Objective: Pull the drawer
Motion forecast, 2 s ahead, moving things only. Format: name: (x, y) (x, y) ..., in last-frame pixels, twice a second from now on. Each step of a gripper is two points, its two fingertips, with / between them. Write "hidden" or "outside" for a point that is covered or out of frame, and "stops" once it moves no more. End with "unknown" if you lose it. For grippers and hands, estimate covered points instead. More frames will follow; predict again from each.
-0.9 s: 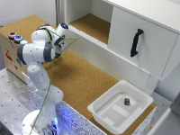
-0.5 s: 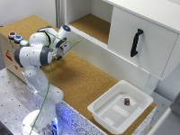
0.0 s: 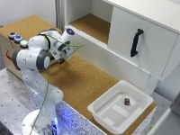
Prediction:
wooden drawer with black handle: (47, 54) (51, 57) (54, 59) stops
gripper: (61, 56)/(60, 54) (65, 59)/(64, 57) (69, 61)/(67, 59) (70, 59)/(67, 56) (70, 52)/(63, 46)

